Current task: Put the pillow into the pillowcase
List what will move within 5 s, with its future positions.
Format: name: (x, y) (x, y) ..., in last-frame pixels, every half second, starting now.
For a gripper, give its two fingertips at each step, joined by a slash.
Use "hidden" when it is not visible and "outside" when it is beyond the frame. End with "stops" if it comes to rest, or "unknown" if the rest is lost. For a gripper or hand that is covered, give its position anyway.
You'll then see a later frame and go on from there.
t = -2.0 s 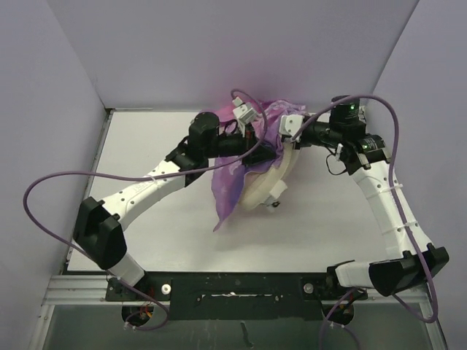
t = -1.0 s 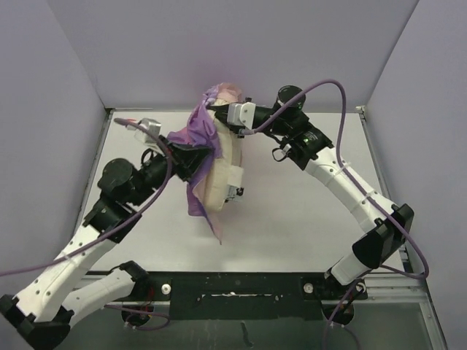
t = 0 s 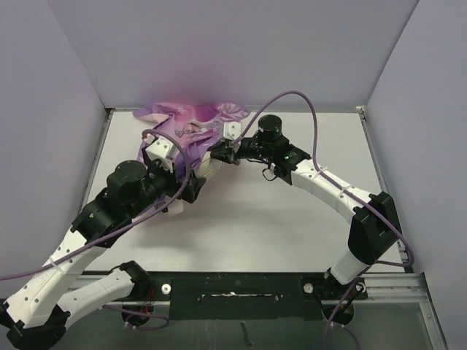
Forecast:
cream pillow: (190, 171) (191, 171) (194, 170) (201, 170) (208, 169) (215, 166) (232, 173) (241, 181) (240, 183) (240, 183) (243, 180)
pink and purple pillowcase: (182, 142) (182, 142) (190, 146) (209, 156) (227, 166) (238, 162) (260, 164) (268, 168) (268, 168) (271, 167) (272, 166)
robot's left gripper: (180, 165)/(207, 178) (185, 155)/(208, 176) (199, 159)/(201, 161) (208, 139)/(211, 141) (199, 148)/(202, 150) (197, 155)/(199, 158) (209, 134)/(211, 134) (194, 184)/(203, 176) (170, 186)/(185, 179) (201, 218)/(212, 210) (215, 203)/(218, 202)
robot's right gripper: (206, 153)/(206, 150) (206, 155)/(206, 152) (223, 149)/(225, 132) (254, 151)/(261, 119) (263, 150)/(270, 121) (261, 149)/(261, 147) (297, 109)/(298, 106) (283, 133)/(291, 118) (250, 179)/(254, 161) (240, 197)/(244, 181) (235, 188)/(235, 187)

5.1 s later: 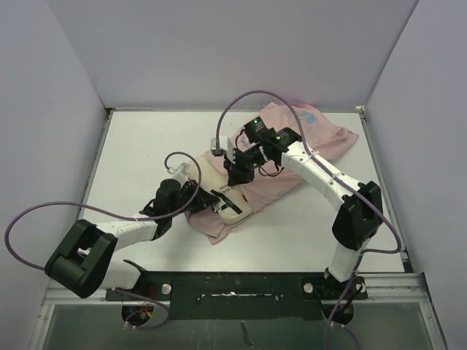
cream pillow: (244, 179) (252, 176) (254, 179) (254, 179) (257, 179) (261, 179) (263, 178) (263, 177) (263, 177) (265, 174) (268, 170)
pink and purple pillowcase: (273, 166) (271, 181) (269, 182) (269, 182) (272, 181) (275, 180) (278, 180) (279, 179) (280, 179) (276, 177) (270, 176)
robot's left gripper: (218, 199)/(219, 199) (227, 196)/(231, 196) (197, 194)/(202, 192) (197, 197)/(202, 191) (210, 182)/(212, 179) (222, 179)/(223, 178) (225, 179)/(228, 174) (204, 190)/(212, 185) (208, 187)/(221, 182) (188, 181)/(189, 181) (166, 186)/(176, 180)
robot's right gripper: (227, 185)/(228, 183) (224, 191)/(224, 190) (244, 197)/(242, 184) (214, 187)/(221, 169) (219, 178)/(219, 177) (207, 166)/(207, 165) (225, 166)/(225, 165) (239, 179)/(238, 166) (242, 211)/(245, 189) (259, 180)/(261, 178) (251, 182)/(256, 167)

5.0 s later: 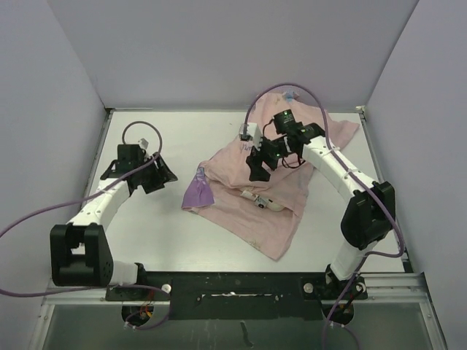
cream pillow: (268, 170) (268, 169) (268, 168) (269, 157) (269, 156) (271, 155) (271, 157) (269, 164) (268, 170) stops
robot's left gripper: (164, 185)/(176, 178) (193, 196)/(201, 185) (211, 203)/(220, 191) (227, 196)/(233, 185) (233, 191)/(240, 179) (225, 201)/(231, 193) (216, 197)/(217, 196) (201, 196)/(202, 195) (206, 193)/(213, 187) (213, 196)/(222, 188) (215, 204)/(223, 195)
robot's right gripper: (250, 180)/(254, 162) (240, 194)/(242, 170) (247, 181)/(249, 175) (240, 157)/(241, 155) (239, 158)/(241, 156) (242, 155)/(243, 154) (242, 159)/(244, 157) (245, 172)/(247, 171) (239, 185)/(240, 184) stops

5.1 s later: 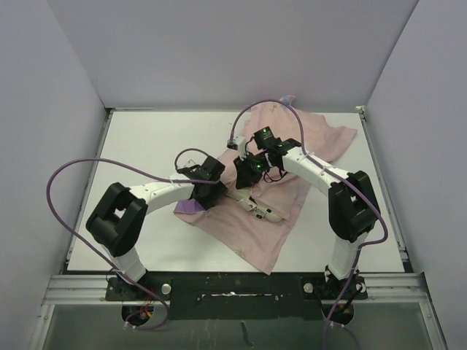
cream pillow: (268, 174) (268, 174) (268, 174) (268, 173) (268, 170) (268, 168) (267, 169) (267, 173) (267, 173) (264, 171) (259, 169)
pink and purple pillowcase: (267, 184) (267, 184) (267, 184) (268, 182) (269, 179) (270, 176) (269, 177) (268, 180) (268, 180) (265, 179) (260, 175)
robot's left gripper: (213, 204)/(222, 194) (210, 203)/(217, 198) (213, 208)/(221, 201) (218, 204)/(219, 203) (215, 199)/(216, 199) (214, 206)/(215, 206) (201, 206)/(206, 203) (207, 196)/(222, 189) (212, 204)/(214, 203) (216, 179)/(218, 178) (191, 188)/(206, 181)
robot's right gripper: (237, 187)/(238, 186) (236, 190)/(239, 182) (233, 209)/(232, 196) (247, 210)/(250, 191) (250, 176)/(251, 175) (247, 178)/(247, 177) (243, 198)/(243, 197) (243, 199)/(244, 197) (245, 198)/(246, 197) (247, 200)/(247, 199) (229, 186)/(230, 180)

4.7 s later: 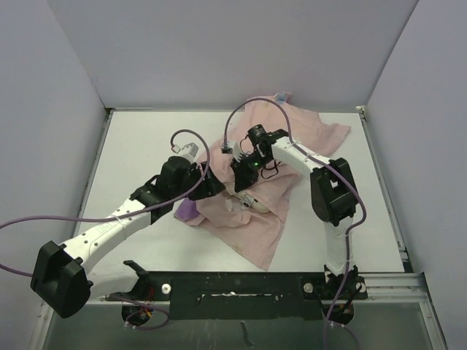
cream pillow: (262, 170) (257, 168) (255, 167) (255, 166) (255, 165) (251, 167) (246, 171) stops
pink and purple pillowcase: (262, 178) (259, 172) (260, 168) (262, 163) (263, 158) (258, 164) (253, 168) stops
robot's left gripper: (211, 189)/(224, 186) (201, 195)/(211, 187) (218, 211)/(235, 196) (219, 205)/(220, 204) (225, 190)/(226, 189) (232, 172)/(233, 171) (185, 163)/(200, 154) (200, 194)/(213, 184) (211, 199)/(214, 198) (213, 171)/(214, 170) (193, 187)/(205, 182)
robot's right gripper: (236, 191)/(236, 189) (238, 189)/(235, 171) (253, 207)/(247, 185) (246, 191)/(246, 187) (244, 188)/(245, 185) (238, 191)/(239, 188) (260, 160)/(262, 143) (244, 210)/(245, 196) (246, 195)/(247, 191) (245, 195)/(245, 194) (243, 200)/(242, 195)

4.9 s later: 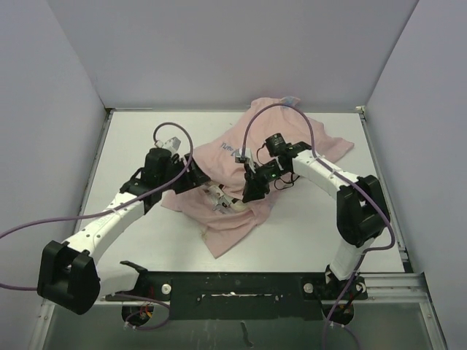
cream pillow: (247, 172) (247, 172) (247, 172) (246, 168) (245, 164) (244, 162) (243, 161) hidden hidden hidden hidden
pink and purple pillowcase: (252, 171) (252, 171) (252, 171) (253, 165) (256, 160) (257, 158) (257, 158) (252, 163) (253, 164) (252, 169) (253, 170)
robot's left gripper: (197, 183)/(209, 178) (193, 190)/(204, 186) (193, 201)/(194, 201) (206, 159)/(207, 158) (210, 158)/(211, 157) (206, 163)/(207, 162) (203, 160)/(204, 159) (196, 168)/(197, 167) (186, 172)/(201, 161) (177, 196)/(195, 186) (193, 180)/(201, 177)
robot's right gripper: (243, 201)/(243, 196) (242, 200)/(242, 195) (242, 199)/(242, 194) (242, 197)/(242, 191) (229, 202)/(224, 188) (228, 202)/(226, 189) (228, 200)/(227, 186) (230, 191)/(230, 190) (259, 175)/(260, 173) (261, 166)/(267, 144) (256, 209)/(247, 187)

